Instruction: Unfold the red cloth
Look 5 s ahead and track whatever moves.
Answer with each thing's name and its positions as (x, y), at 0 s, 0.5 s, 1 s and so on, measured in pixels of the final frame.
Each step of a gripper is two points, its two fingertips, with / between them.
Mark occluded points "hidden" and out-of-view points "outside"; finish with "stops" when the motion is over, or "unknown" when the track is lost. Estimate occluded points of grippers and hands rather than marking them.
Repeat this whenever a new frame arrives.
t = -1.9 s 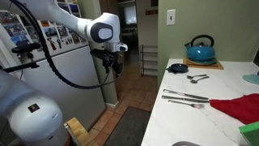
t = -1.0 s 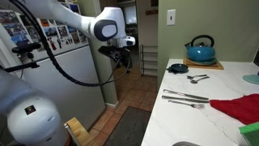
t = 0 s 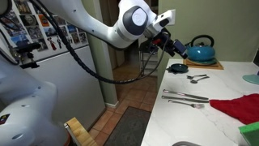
red cloth: (241, 107) (241, 107) (241, 107) (241, 107) (241, 107) (241, 107) (242, 108) (242, 105) (241, 90) (240, 80) (242, 92)
gripper: (186, 57)/(174, 56) (199, 64)/(190, 61) (201, 65)/(191, 62) (213, 79)/(203, 75) (229, 91)/(218, 85) (240, 101)/(227, 94) (243, 104)/(235, 99) (243, 103)/(242, 103) (243, 86)/(242, 85) (242, 65)/(241, 65) (243, 76)/(242, 75)

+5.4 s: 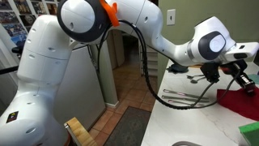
red cloth: (243, 102) (242, 110) (241, 115) (240, 117) (240, 117) (240, 117) (240, 117) (241, 118) (243, 120) stops
gripper: (253, 95)/(252, 94) (250, 108)/(249, 107) (251, 117)/(250, 116) (249, 118)/(246, 116) (240, 105)/(230, 101) (224, 99)/(217, 95) (226, 108)/(224, 103) (231, 113)/(231, 108) (237, 118)/(237, 113) (235, 115)/(235, 110) (232, 110)/(235, 104)

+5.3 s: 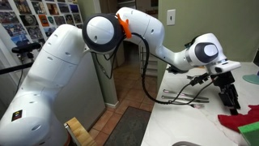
red cloth: (243, 121) (243, 120) (243, 120) (241, 115) (235, 103) (232, 96) (229, 88) (228, 84) (228, 84) (226, 87) (227, 88)
gripper: (236, 114)/(238, 108) (238, 115)/(240, 110) (241, 114)/(241, 114) (233, 106)/(233, 105) (228, 85)/(228, 84) (228, 74)/(228, 73) (223, 67)/(223, 66) (234, 50)/(234, 50) (232, 53)/(232, 53) (223, 66)/(223, 63) (230, 72)/(228, 61)

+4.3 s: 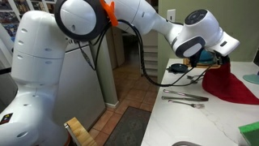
red cloth: (226, 86) (227, 88) (227, 88) (227, 88) (227, 88) (227, 88) (227, 88) (227, 89) (228, 91) (232, 96) (233, 100)
gripper: (227, 61)/(227, 61) (223, 68)/(223, 61) (240, 84)/(238, 69) (229, 96)/(227, 82) (219, 95)/(217, 83) (218, 95)/(216, 84) (219, 95)/(218, 91) (220, 95)/(220, 94) (227, 96)/(227, 96) (237, 103)/(237, 102) (240, 106)/(240, 106)

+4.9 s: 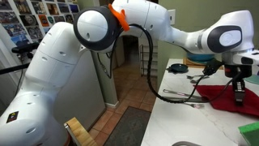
red cloth: (234, 99) (233, 102) (233, 104) (232, 104) (232, 104) (233, 102) (234, 100) (237, 101) (238, 104) (237, 107) (238, 110)
gripper: (240, 106)/(240, 105) (237, 109)/(237, 108) (236, 117)/(234, 112) (231, 110)/(229, 101) (226, 107)/(225, 97) (227, 105)/(227, 95) (229, 101)/(229, 90) (236, 103)/(236, 90) (242, 108)/(244, 95) (242, 113)/(243, 101) (244, 115)/(245, 103)

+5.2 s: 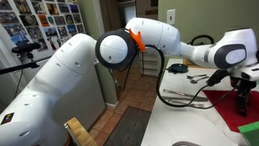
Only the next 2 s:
gripper: (244, 115)/(247, 105) (245, 116)/(252, 106) (248, 108)/(255, 98) (242, 81)/(242, 73) (226, 58)/(218, 51)

